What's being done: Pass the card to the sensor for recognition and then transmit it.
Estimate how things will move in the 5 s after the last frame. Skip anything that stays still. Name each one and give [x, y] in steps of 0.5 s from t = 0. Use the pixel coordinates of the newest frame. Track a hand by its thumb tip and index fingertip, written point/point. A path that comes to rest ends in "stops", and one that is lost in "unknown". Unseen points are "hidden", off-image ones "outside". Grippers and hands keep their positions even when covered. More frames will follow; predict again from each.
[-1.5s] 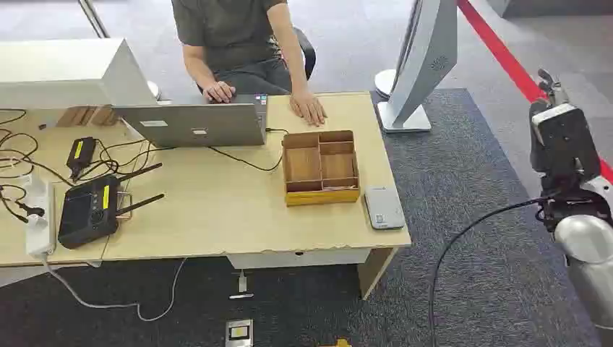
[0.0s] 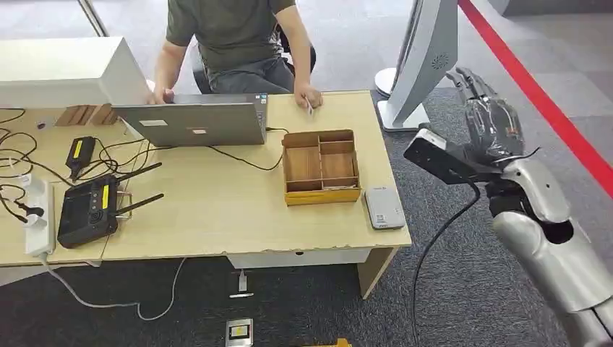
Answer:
white ID card: [309, 105] [331, 101] [352, 97] [371, 97] [384, 115] [398, 129] [402, 126] hidden hidden hidden hidden
robot hand: [441, 149]/[447, 74] [423, 149]/[434, 75] [405, 149]/[421, 77] [394, 149]/[408, 80] [409, 151]/[399, 91] [415, 146]/[403, 97] [414, 136]/[406, 111] [412, 137]/[405, 117] [414, 141]/[407, 123] [413, 151]/[407, 132] [403, 173]/[398, 155]
human hand on the left: [172, 95]/[164, 104] [168, 97]/[160, 104] [164, 98]/[157, 105] stops
human hand on the right: [305, 104]/[312, 107] [328, 99]/[335, 103] [350, 94]/[358, 99] [371, 92]/[379, 98] [385, 105]/[392, 108] [399, 120]/[406, 120] [400, 121]/[406, 120] [381, 120]/[387, 125] [354, 119]/[360, 126] [329, 118]/[335, 125] [320, 117]/[326, 123]

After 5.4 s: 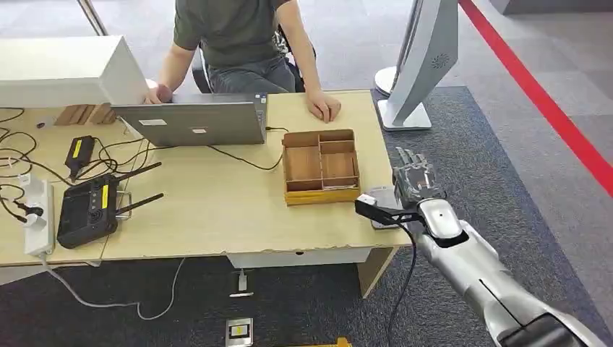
white ID card: hidden hidden hidden hidden hidden hidden [361, 108] [340, 109] hidden hidden [296, 104]
robot hand: [398, 188]/[395, 171] [396, 192]/[392, 175] [395, 198]/[391, 183] [399, 187]/[395, 170] [418, 135]/[413, 115] [393, 110]/[386, 89] [362, 101]/[355, 78] [337, 112]/[330, 87] [314, 135]/[306, 95] [309, 157]/[317, 111] [312, 180]/[329, 127]
human hand on the right: [320, 116]/[327, 122] [320, 116]/[327, 122] [320, 116]/[327, 122] [320, 116]/[327, 122] [319, 116]/[326, 122] [314, 108]/[321, 114] [311, 80]/[323, 82] [320, 102]/[333, 101] [308, 96]/[320, 99] [293, 95]/[304, 102] [285, 98]/[294, 108]

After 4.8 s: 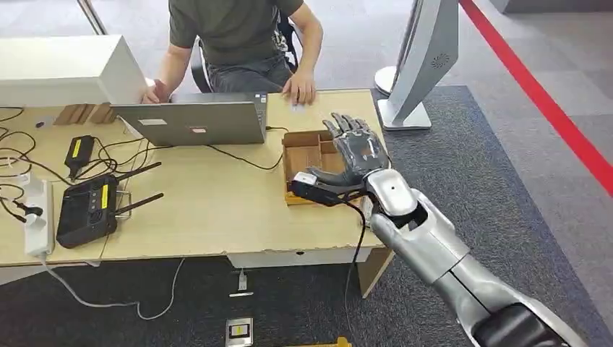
robot hand: [306, 170]/[324, 121] [321, 195]/[336, 136] [330, 218]/[344, 151] [327, 220]/[339, 161] [321, 220]/[326, 166] [319, 216]/[319, 170] [326, 204]/[323, 172] [333, 185]/[327, 165] [338, 166]/[333, 146] [345, 170]/[339, 148] [349, 178]/[342, 144]
human hand on the right: [284, 94]/[294, 104] [286, 104]/[294, 114] [286, 111]/[294, 123] stops

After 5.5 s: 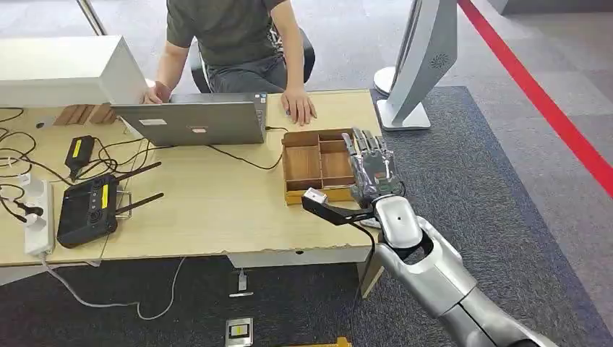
robot hand: [351, 188]/[343, 134] [346, 192]/[338, 140] [343, 191]/[335, 151] [341, 190]/[333, 163] [347, 190]/[341, 165] [350, 190]/[345, 167] [348, 191]/[343, 168] [347, 191]/[342, 170] [347, 191]/[341, 171] [345, 192]/[339, 172] [342, 193]/[336, 172]

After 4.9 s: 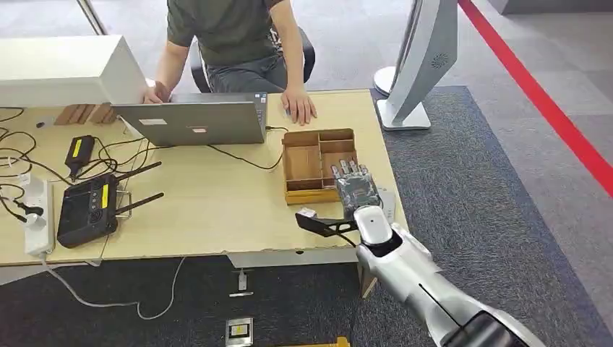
robot hand: [341, 193]/[334, 172] [346, 193]/[341, 174] [347, 193]/[342, 174] [343, 195]/[338, 178] [340, 198]/[335, 181] [335, 194]/[329, 177] [329, 180]/[322, 161] [322, 166]/[315, 145] [313, 147]/[307, 124] [304, 132]/[298, 103] [295, 135]/[287, 89]
human hand on the right: [286, 111]/[294, 123] [286, 111]/[294, 123] [286, 111]/[294, 123] [286, 111]/[294, 123] [286, 111]/[294, 123] [286, 110]/[294, 121] [286, 106]/[293, 118] [286, 103]/[293, 115] [295, 104]/[303, 113] [301, 105]/[309, 113] [295, 107]/[303, 116]

